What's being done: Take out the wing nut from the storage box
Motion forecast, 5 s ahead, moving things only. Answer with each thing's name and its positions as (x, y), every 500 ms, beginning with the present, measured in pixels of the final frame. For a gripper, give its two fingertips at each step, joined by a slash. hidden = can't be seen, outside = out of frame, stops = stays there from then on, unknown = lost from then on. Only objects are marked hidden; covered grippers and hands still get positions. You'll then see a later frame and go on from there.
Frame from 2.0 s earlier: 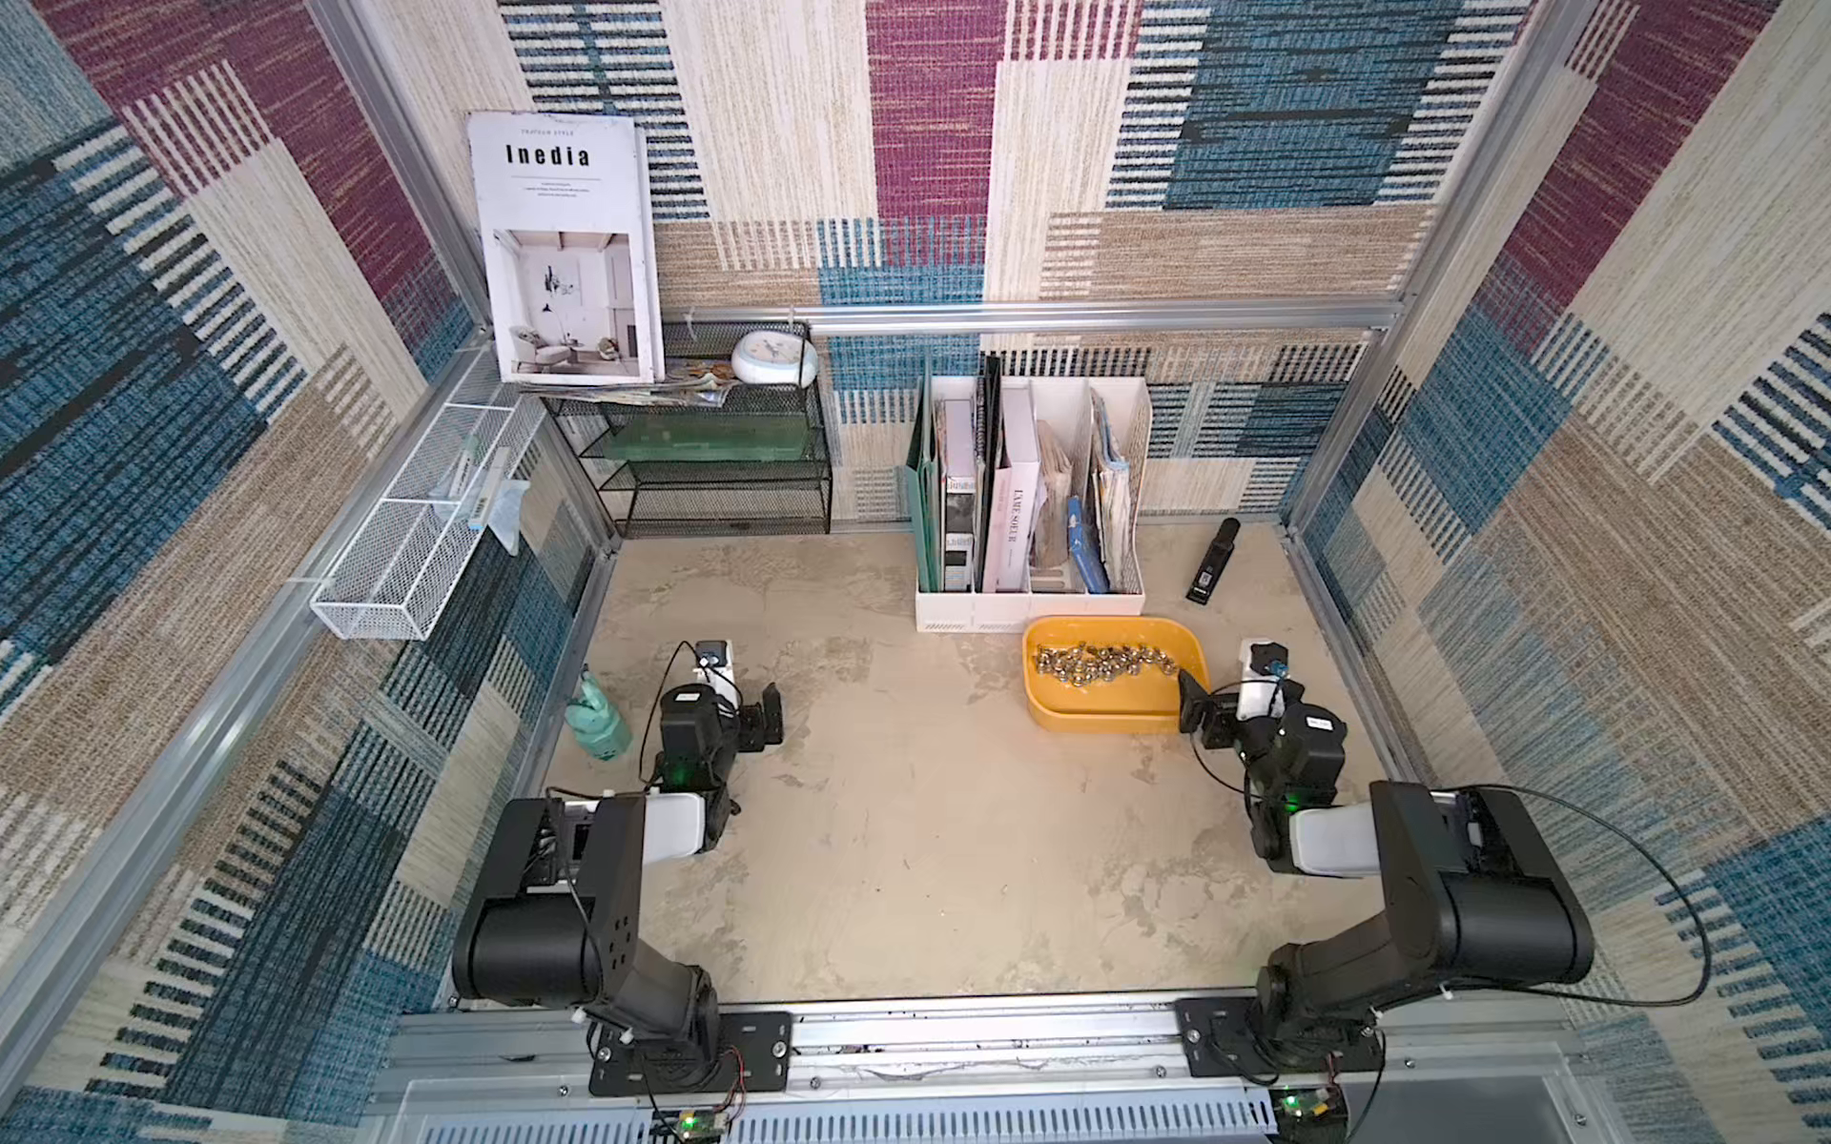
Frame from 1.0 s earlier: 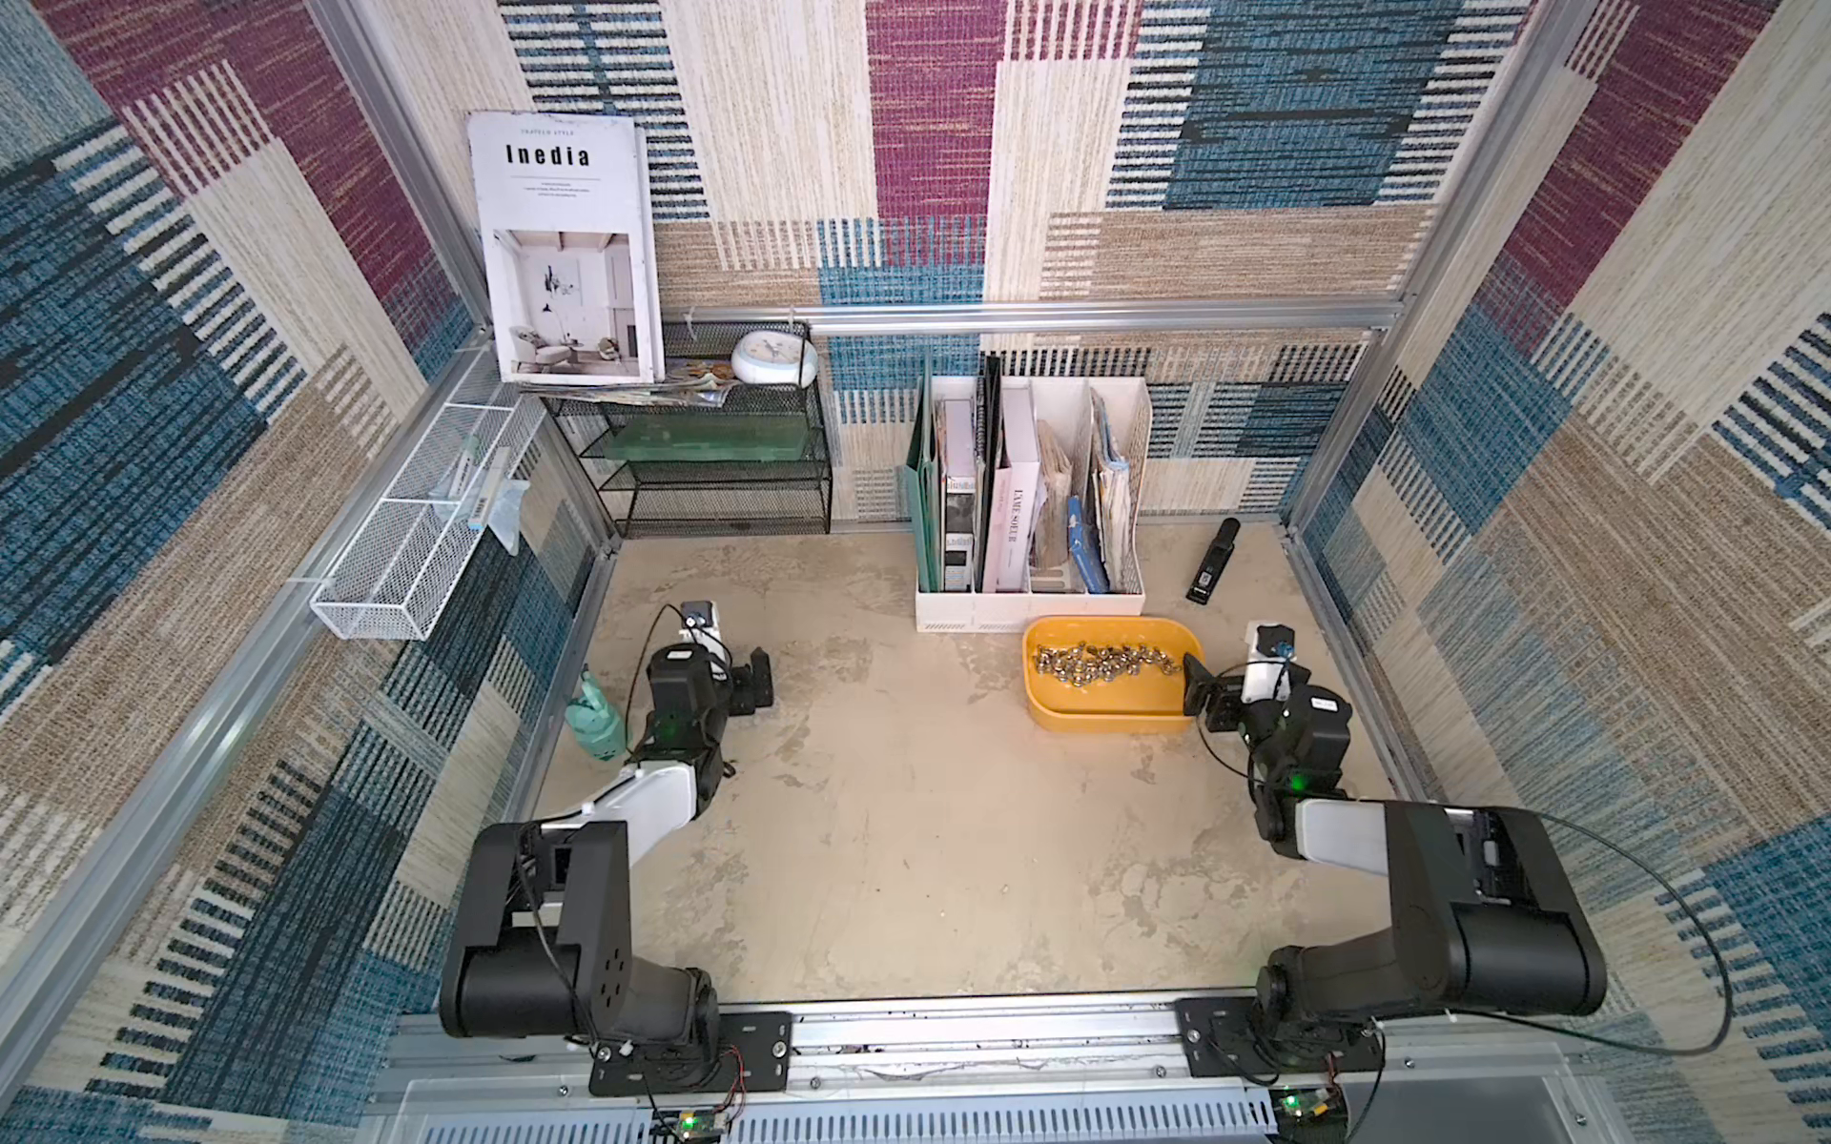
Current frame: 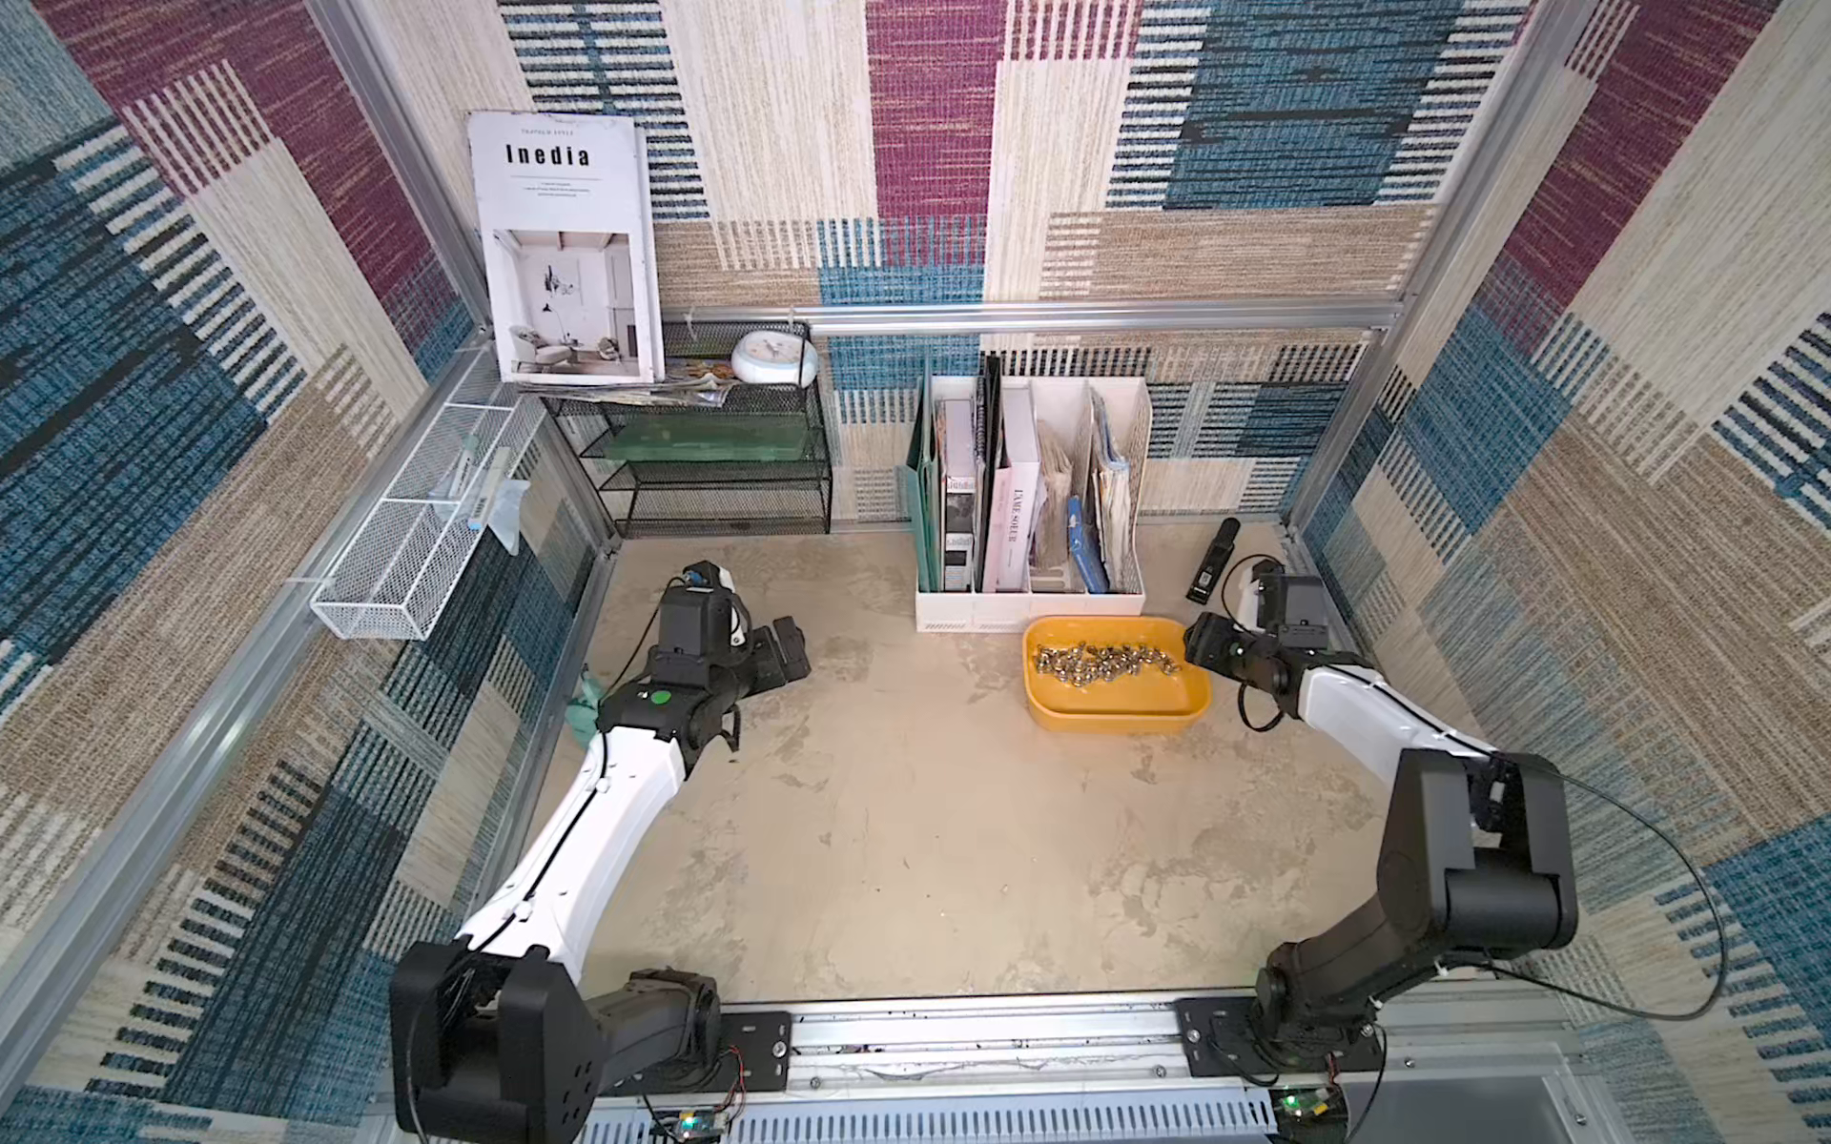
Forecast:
yellow storage box: (1116, 672) (1105, 670) (1080, 669) (1027, 675) (987, 690) stops
metal wing nut: (1047, 661) (1039, 656) (1017, 650) (969, 654) (924, 675) (913, 678) (913, 678) hidden hidden hidden hidden
metal wing nut: (1059, 661) (1050, 659) (1028, 653) (978, 656) (933, 675) (921, 678) (921, 678) hidden hidden hidden hidden
metal wing nut: (1070, 672) (1061, 668) (1037, 664) (987, 667) (944, 687) (933, 689) (933, 689) hidden hidden hidden hidden
metal wing nut: (1070, 661) (1061, 659) (1037, 655) (987, 658) (944, 676) (933, 678) (933, 678) hidden hidden hidden hidden
robot's left gripper: (729, 659)/(801, 636) (771, 655)/(843, 640) (779, 653)/(852, 640) (779, 654)/(853, 642) (783, 661)/(857, 650) (804, 669)/(878, 659) (861, 673)/(906, 671) (912, 694)/(936, 693) (917, 703)/(937, 703) (907, 689)/(928, 690) (902, 691)/(919, 689)
robot's right gripper: (1188, 634)/(1229, 649) (1164, 653)/(1188, 658) (1146, 667)/(1165, 670) (1096, 679)/(1110, 680) (1055, 689)/(1068, 688) (1036, 680)/(1059, 678) (1034, 640)/(1095, 635) stops

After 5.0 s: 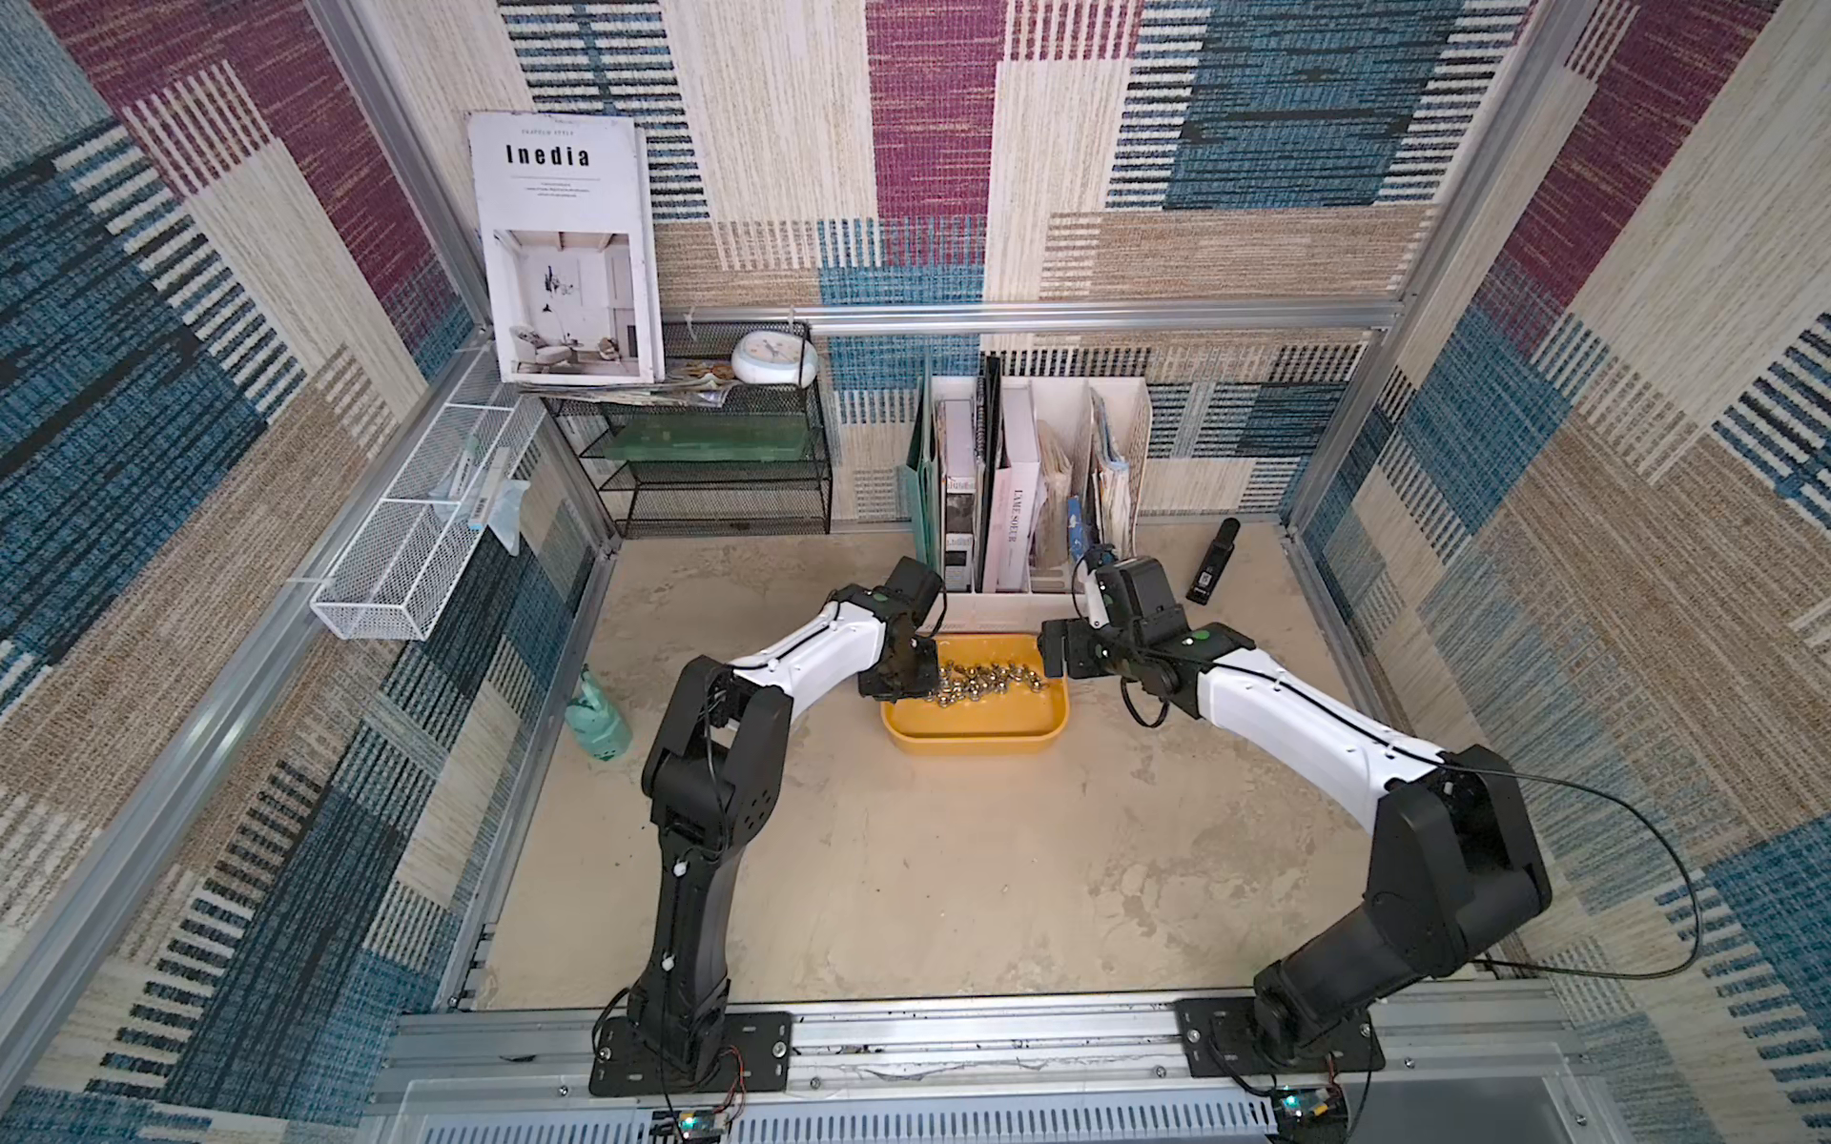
robot's left gripper: (902, 691)/(919, 689) (900, 689)/(919, 686) (904, 691)/(913, 690) (903, 682)/(907, 681) (872, 700)/(877, 699) (823, 776)/(828, 775) (818, 801)/(822, 801) (818, 813)/(823, 813) (816, 817)/(838, 818) (814, 768)/(856, 769) (882, 696)/(900, 695)
robot's right gripper: (1040, 642)/(1108, 635) (1040, 641)/(1108, 634) (1040, 642)/(1108, 635) (1038, 642)/(1106, 635) (989, 657)/(1049, 640) (928, 731)/(974, 691) (899, 772)/(935, 721) (908, 782)/(943, 729) (910, 777)/(947, 725) (932, 760)/(975, 712) (971, 736)/(1027, 699)

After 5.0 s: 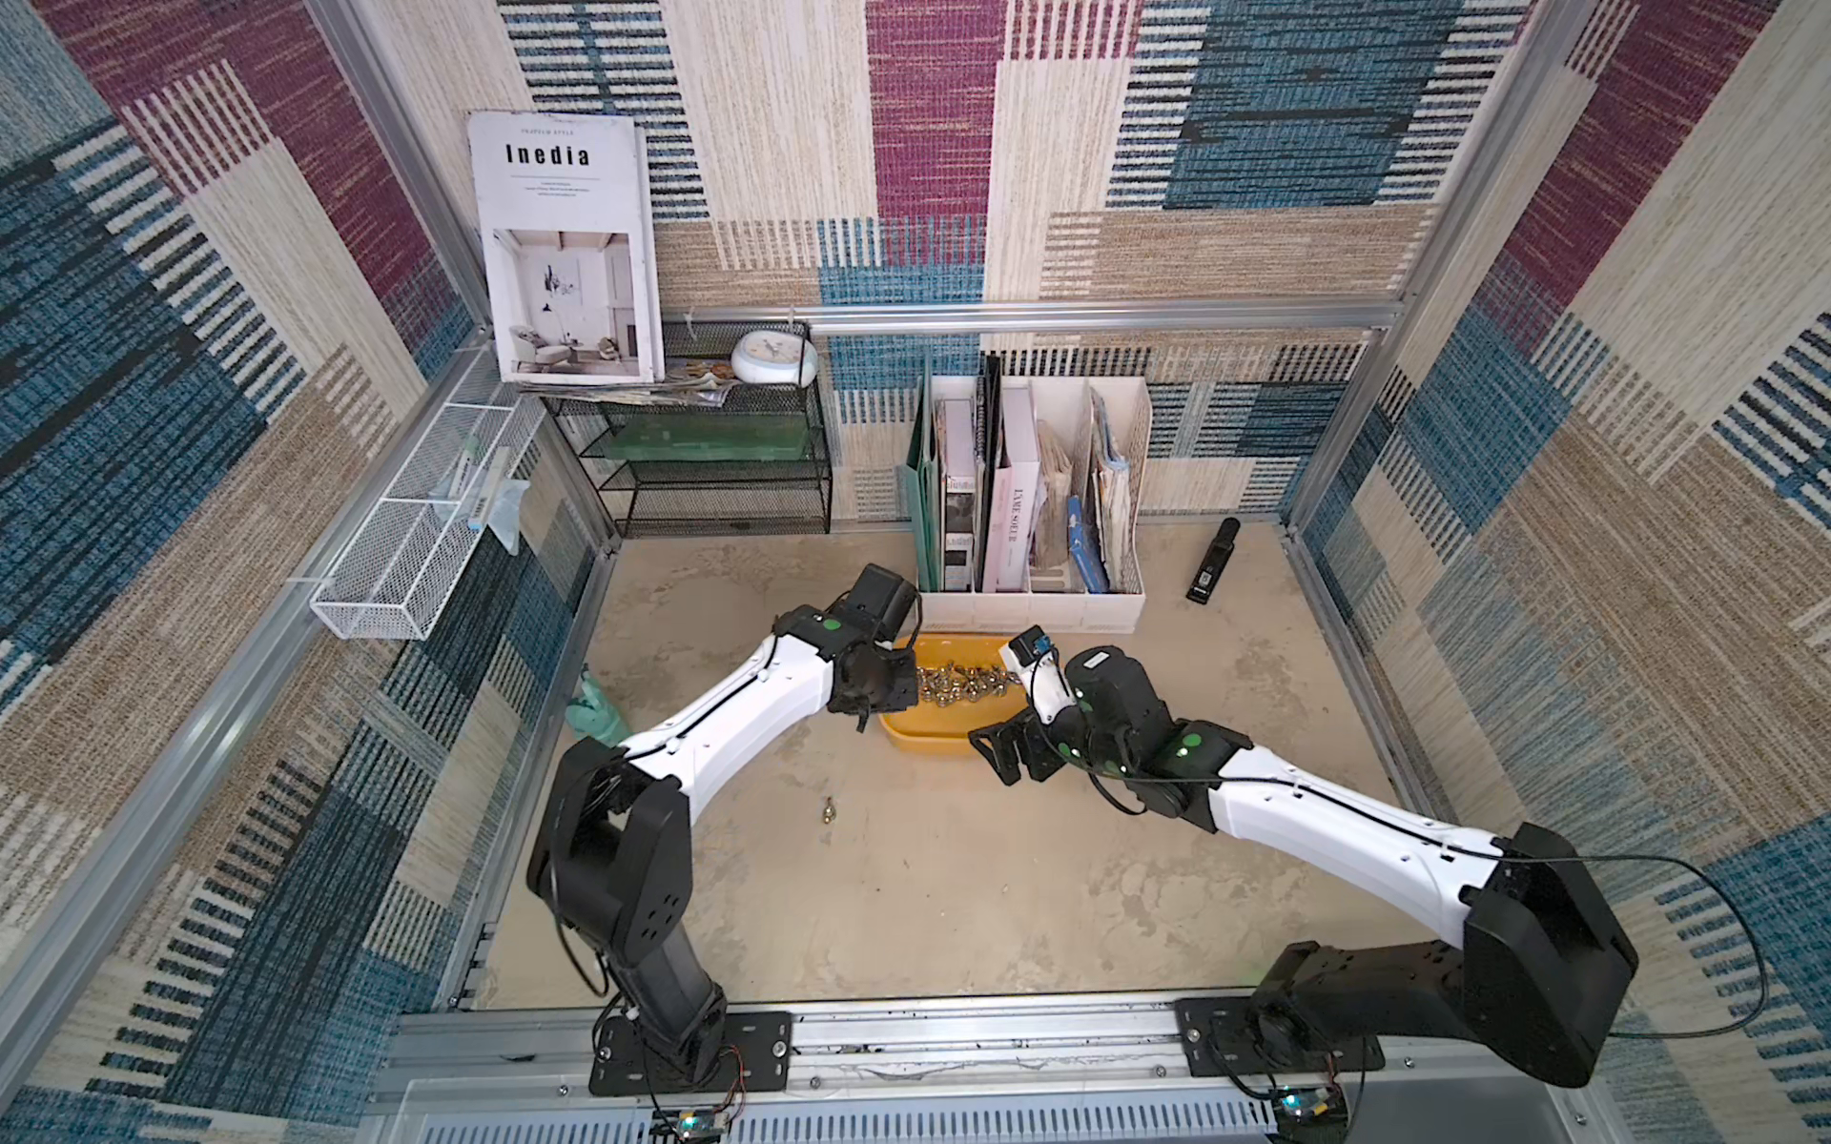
robot's left gripper: (882, 696)/(900, 695) (914, 684)/(925, 683) (909, 683)/(920, 681) (907, 682)/(919, 680) (907, 684)/(918, 682) (908, 680)/(912, 680) (907, 678)/(911, 677) (872, 728)/(876, 728) (843, 809)/(847, 808) (844, 823)/(849, 823) (844, 824)/(851, 823)
robot's right gripper: (971, 736)/(1027, 699) (991, 722)/(1052, 689) (997, 716)/(1058, 684) (996, 710)/(1056, 678) (996, 708)/(1056, 676) (996, 708)/(1056, 676) (992, 713)/(1050, 680) (976, 726)/(1028, 690) (953, 743)/(1001, 703) stops

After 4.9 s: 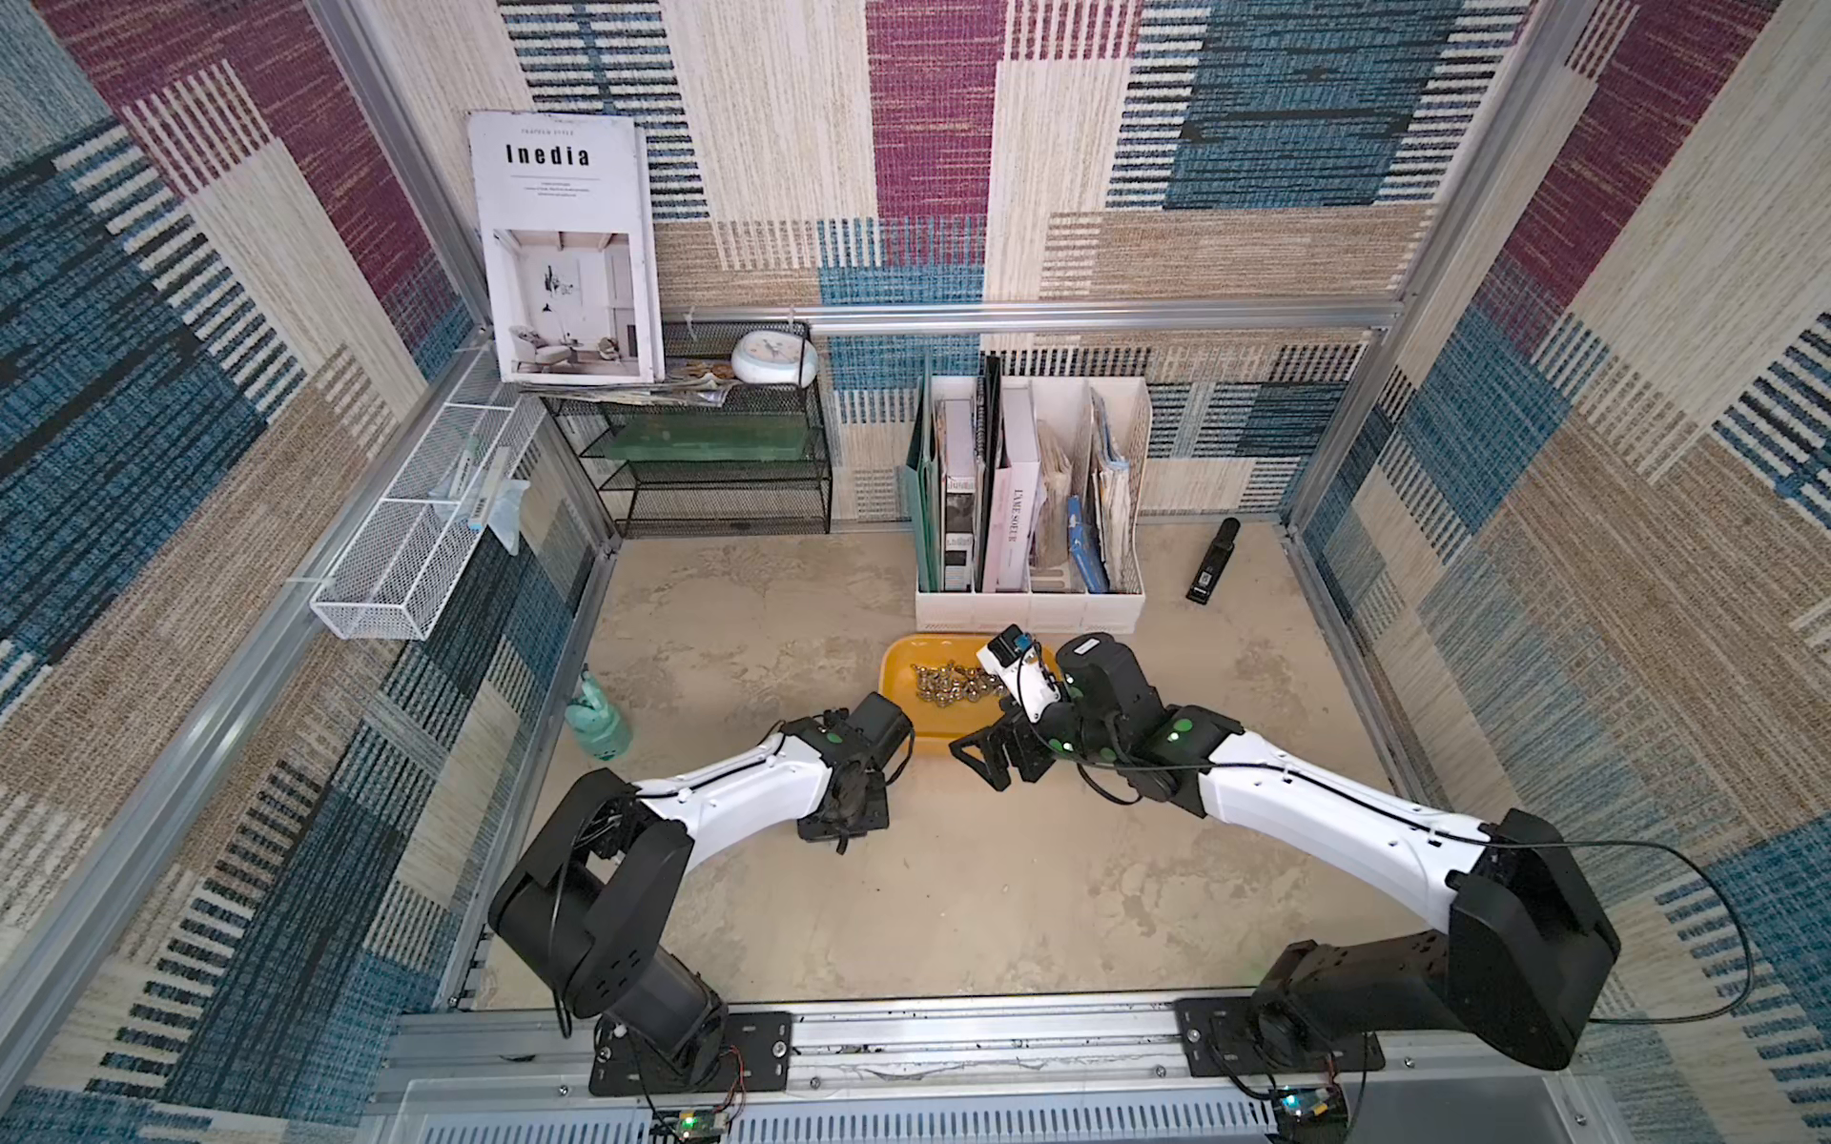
robot's left gripper: (845, 823)/(850, 823) (837, 815)/(856, 812) (886, 727)/(903, 727) (912, 695)/(925, 696) stops
robot's right gripper: (952, 748)/(1000, 706) (953, 750)/(1002, 708) (969, 741)/(1021, 702) (989, 722)/(1046, 689) (999, 707)/(1059, 678) stops

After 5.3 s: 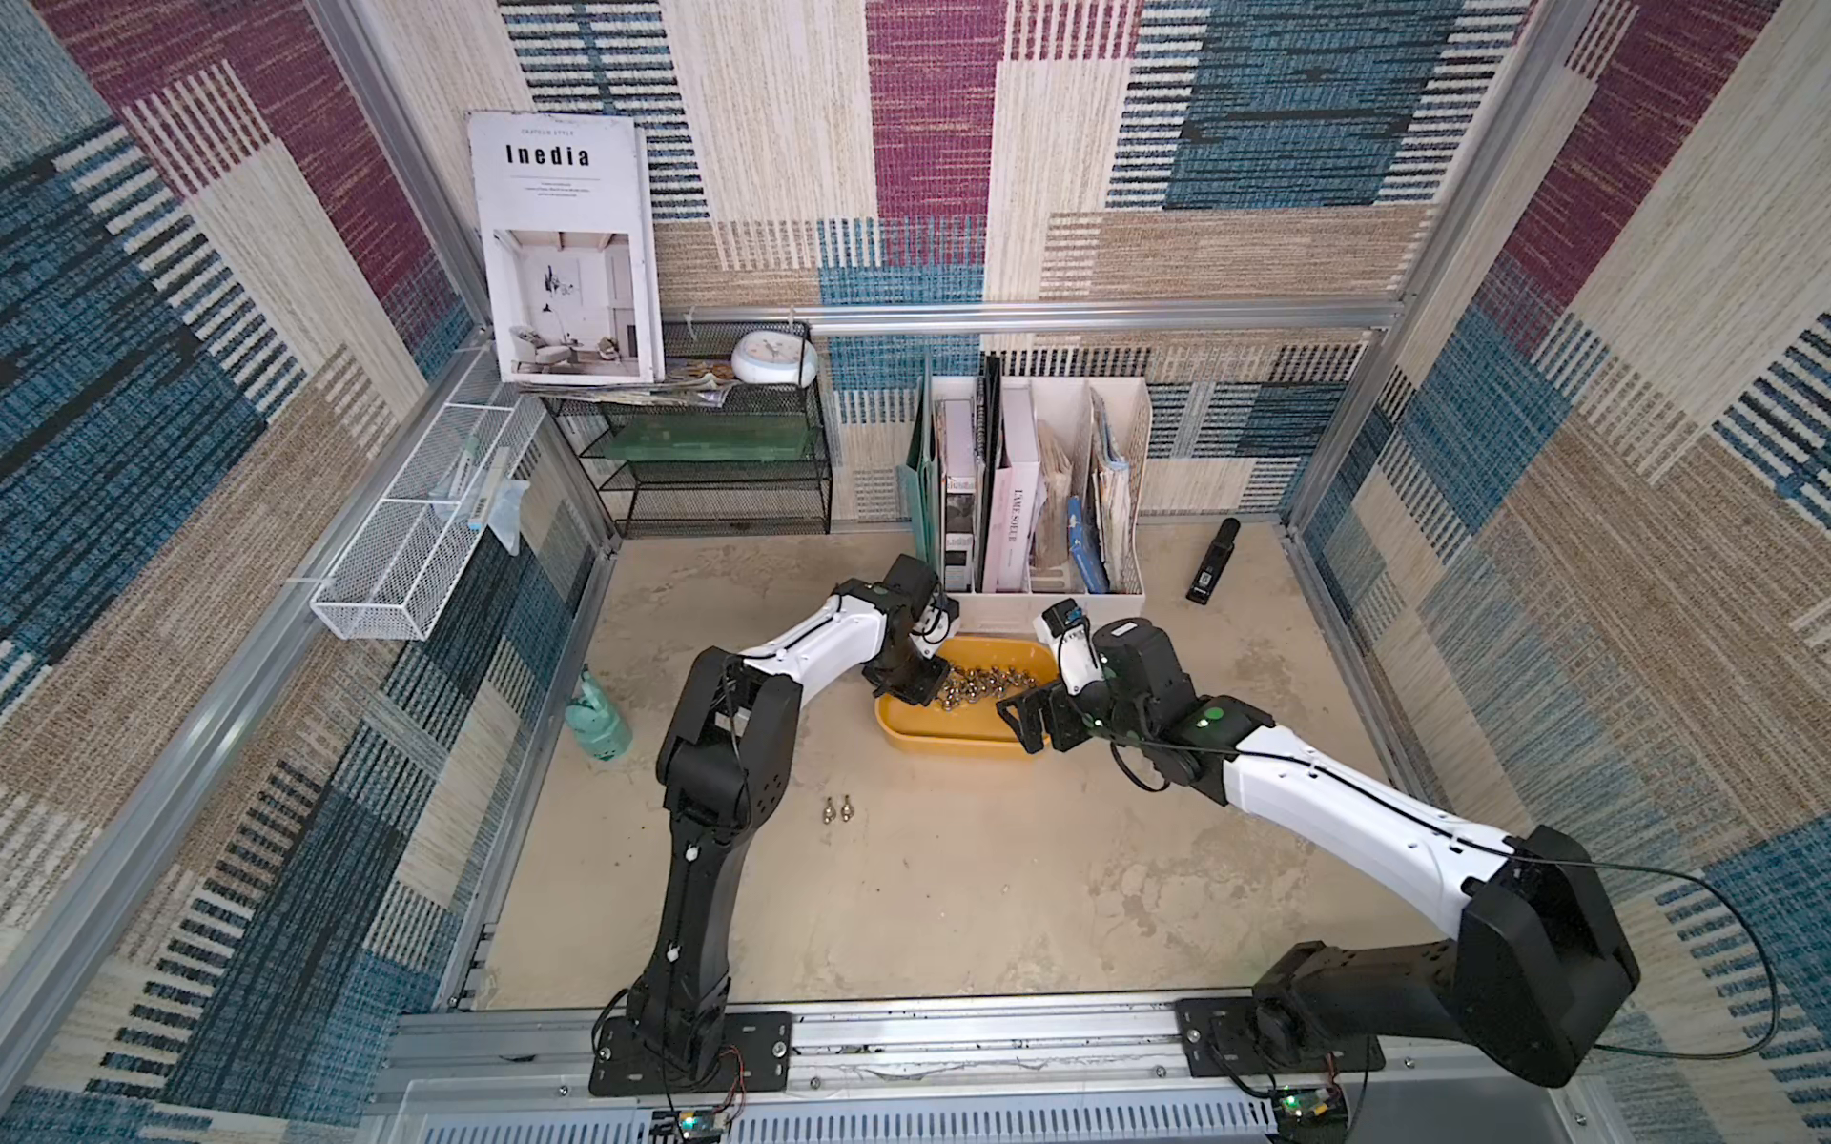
robot's left gripper: (926, 697)/(930, 699) (919, 695)/(923, 696) (896, 728)/(900, 730) (863, 802)/(868, 802) (866, 823)/(871, 823) (861, 826)/(867, 826) (863, 797)/(886, 798) (893, 721)/(913, 721) (915, 695)/(934, 693) stops
robot's right gripper: (999, 706)/(1058, 679) (995, 707)/(1053, 678) (981, 716)/(1033, 684) (961, 741)/(1006, 703) (959, 751)/(1004, 712) (960, 755)/(1005, 715) (959, 759)/(1002, 718) (972, 744)/(1022, 706) (982, 735)/(1037, 701) stops

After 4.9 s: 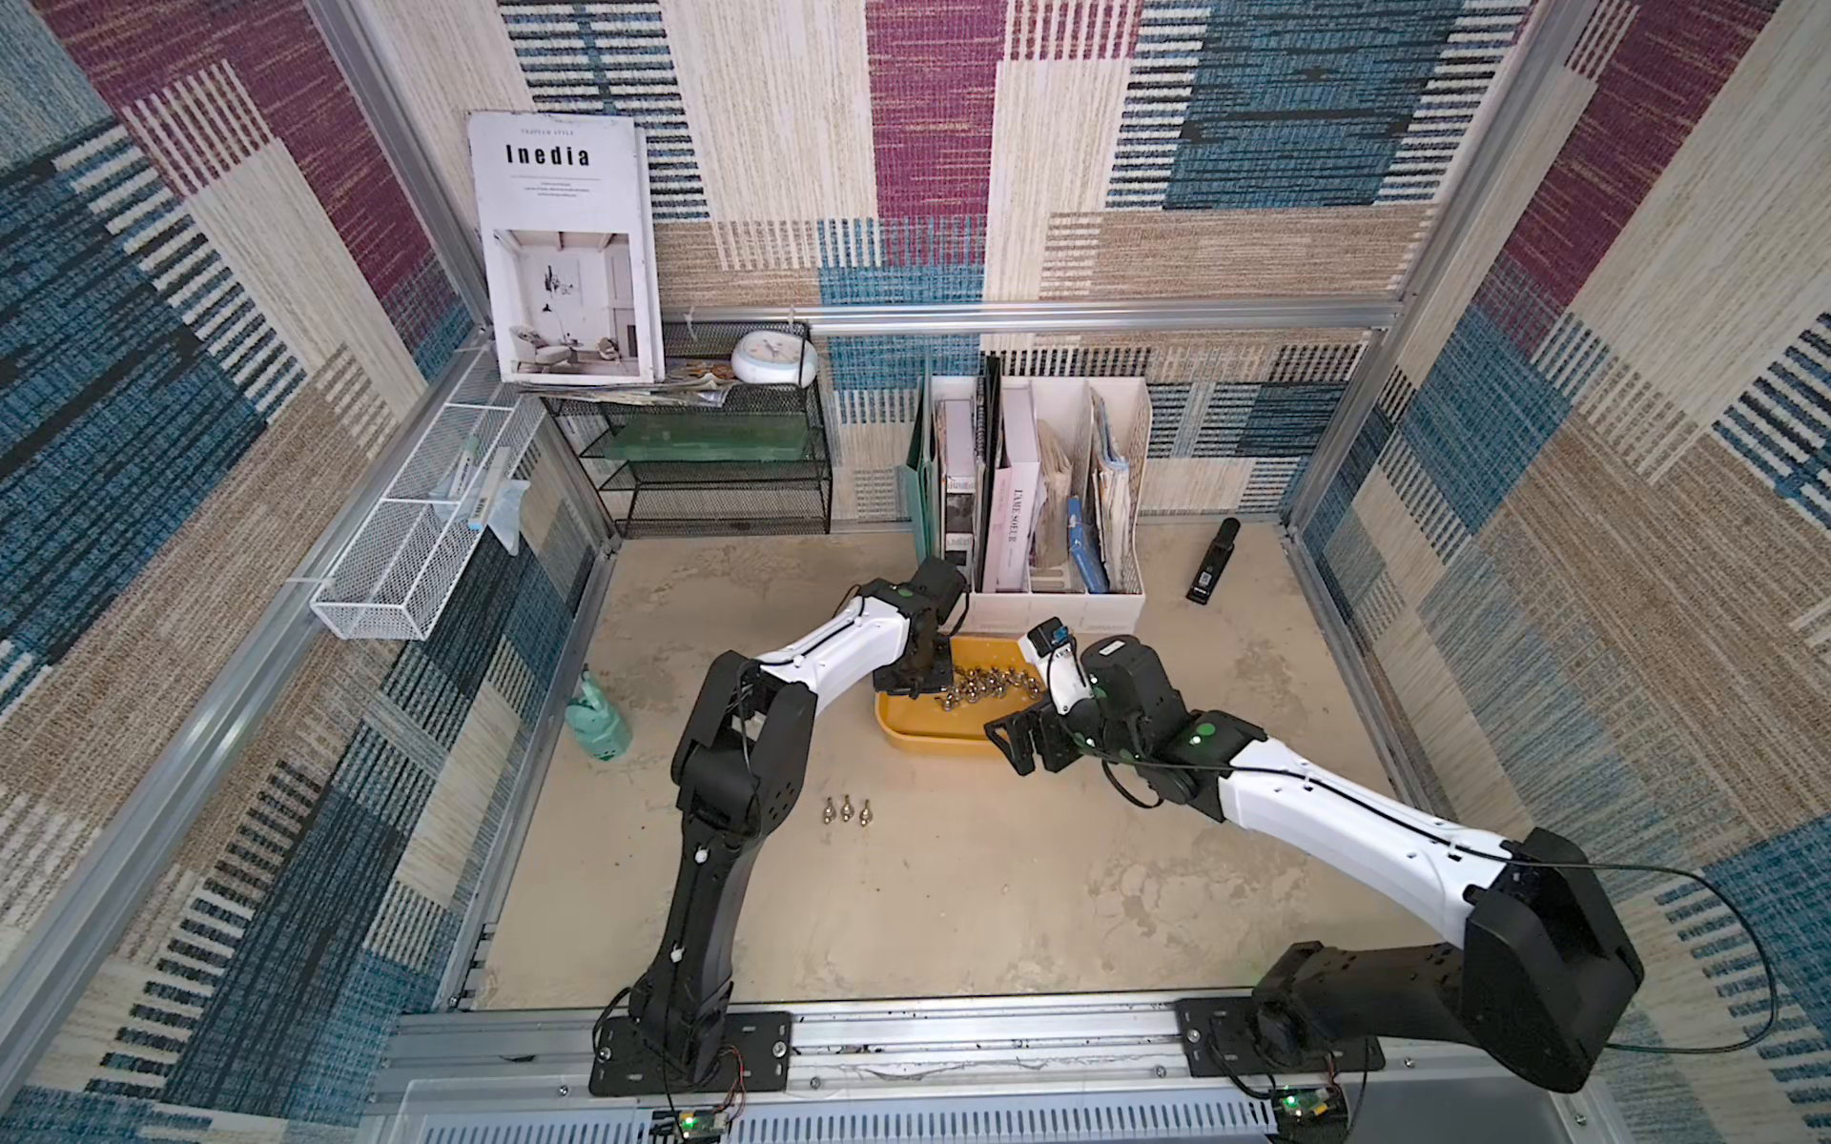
robot's left gripper: (910, 686)/(927, 685) (914, 686)/(923, 685) (912, 683)/(917, 682) (907, 709)/(913, 709) (894, 775)/(900, 775) (886, 822)/(891, 822) (884, 816)/(889, 816) (877, 816)/(888, 816) (874, 791)/(903, 792) (891, 708)/(927, 708) (913, 673)/(941, 674)
robot's right gripper: (987, 728)/(1044, 697) (990, 726)/(1046, 695) (986, 732)/(1041, 698) (977, 758)/(1022, 719) (977, 801)/(1014, 756) (975, 811)/(1013, 764) (976, 810)/(1016, 764) (974, 809)/(1013, 764) (976, 802)/(1018, 757) (984, 786)/(1032, 743) (988, 767)/(1041, 729)

